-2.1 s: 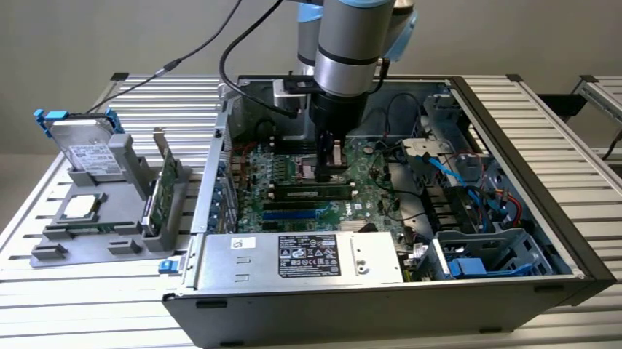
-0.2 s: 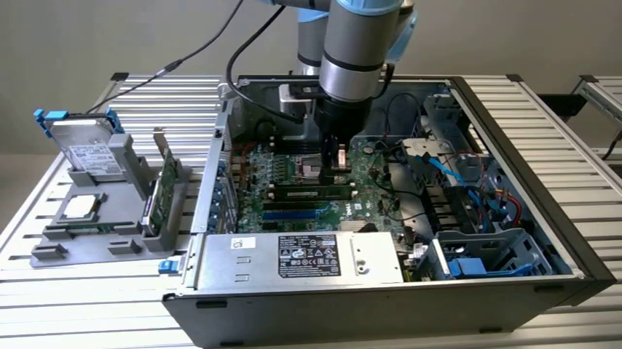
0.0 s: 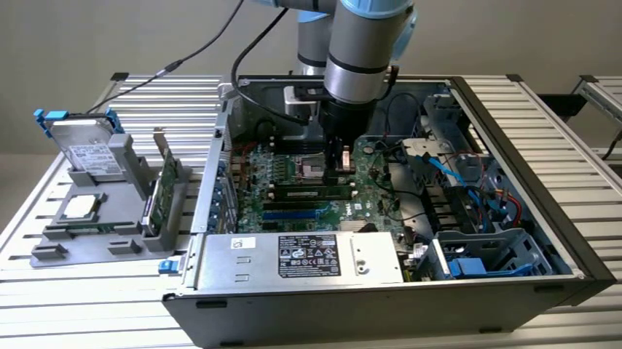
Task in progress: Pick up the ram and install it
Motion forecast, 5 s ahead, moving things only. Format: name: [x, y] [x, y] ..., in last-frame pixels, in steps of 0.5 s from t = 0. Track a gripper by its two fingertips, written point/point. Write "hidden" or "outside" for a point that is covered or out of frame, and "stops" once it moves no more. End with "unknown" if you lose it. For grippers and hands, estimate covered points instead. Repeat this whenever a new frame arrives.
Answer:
gripper: [328, 182]/[328, 182] [329, 182]/[329, 182] [329, 184]/[329, 184] [329, 185]/[329, 185] [329, 186]/[329, 186] [328, 189]/[328, 189] [328, 188]/[328, 188] [328, 184]/[329, 184] [327, 181]/[327, 181] [321, 181]/[321, 181] [315, 181]/[315, 181]

